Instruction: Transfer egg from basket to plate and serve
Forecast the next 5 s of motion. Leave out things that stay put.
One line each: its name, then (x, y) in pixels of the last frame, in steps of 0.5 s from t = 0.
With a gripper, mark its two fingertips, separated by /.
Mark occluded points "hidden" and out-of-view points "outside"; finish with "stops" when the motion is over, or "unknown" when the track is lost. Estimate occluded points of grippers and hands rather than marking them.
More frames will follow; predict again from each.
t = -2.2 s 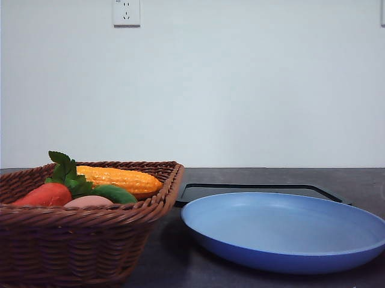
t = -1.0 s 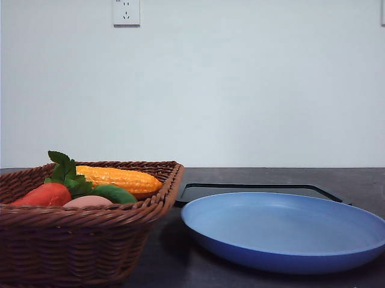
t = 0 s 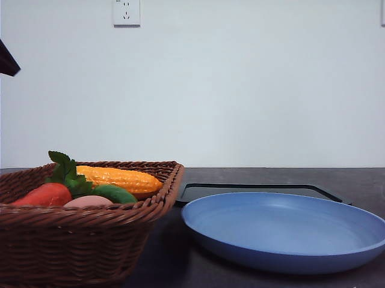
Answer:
blue plate: (285, 232) (285, 232) (284, 232) (295, 195) (318, 141) (329, 117) (332, 110) (329, 108) (310, 107) (289, 131) (283, 136)
brown egg: (89, 211) (89, 211) (89, 211) (89, 211) (89, 211) (85, 211) (79, 211) (78, 191) (129, 92) (198, 33) (227, 103)
robot's left gripper: (17, 70)/(18, 68) (27, 77)/(44, 53) (30, 76)/(48, 51) (41, 71)/(62, 33) (64, 121)/(92, 93) (74, 203)/(108, 193) (77, 236)/(107, 231) (72, 233)/(87, 232) (140, 87)/(151, 81) (211, 34)/(223, 24) (240, 112)/(254, 106)
robot's right gripper: outside (369, 179)/outside (344, 231)/(350, 234) (350, 175)/(350, 175) outside outside outside outside (379, 97)/(379, 97) (347, 134)/(347, 134) (344, 136)/(344, 136)

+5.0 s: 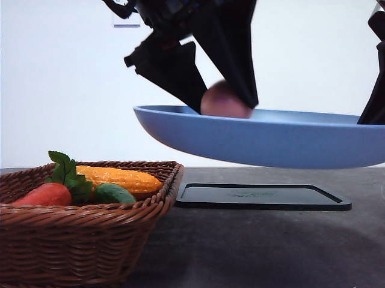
blue plate: (283, 136) (284, 142) (280, 147) (268, 150) (256, 154) (255, 170) (256, 179) (256, 187) stops
brown egg: (227, 103) (231, 112) (242, 122) (263, 135) (285, 148) (277, 164) (278, 174) (279, 182) stops
robot's left gripper: (240, 112)/(254, 106) (232, 132)/(270, 118) (219, 69)/(258, 42) outside outside outside outside outside (59, 32)/(59, 32) (39, 22)/(39, 22) (20, 76)/(20, 76)
robot's right gripper: (344, 136)/(344, 136) (344, 137)/(344, 137) (345, 153)/(345, 153) (322, 160)/(322, 160) (299, 156)/(299, 156) (296, 185)/(298, 186) (295, 179)/(307, 187) (331, 117)/(335, 119) (321, 63)/(321, 63) (341, 21)/(341, 21) (333, 93)/(333, 93)

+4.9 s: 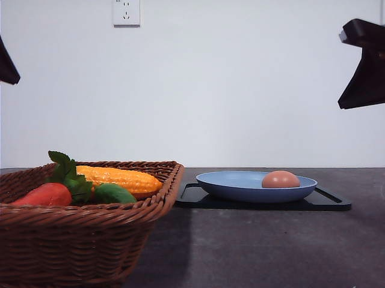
robot's left gripper: (19, 79)/(19, 79) (21, 75)/(21, 75) outside outside outside outside stops
robot's right gripper: (335, 95)/(335, 95) (331, 87)/(331, 87) (331, 87)/(331, 87) (331, 87)/(331, 87) (331, 87)/(331, 87) (331, 87)/(331, 87) (331, 87)/(331, 87) outside outside outside outside

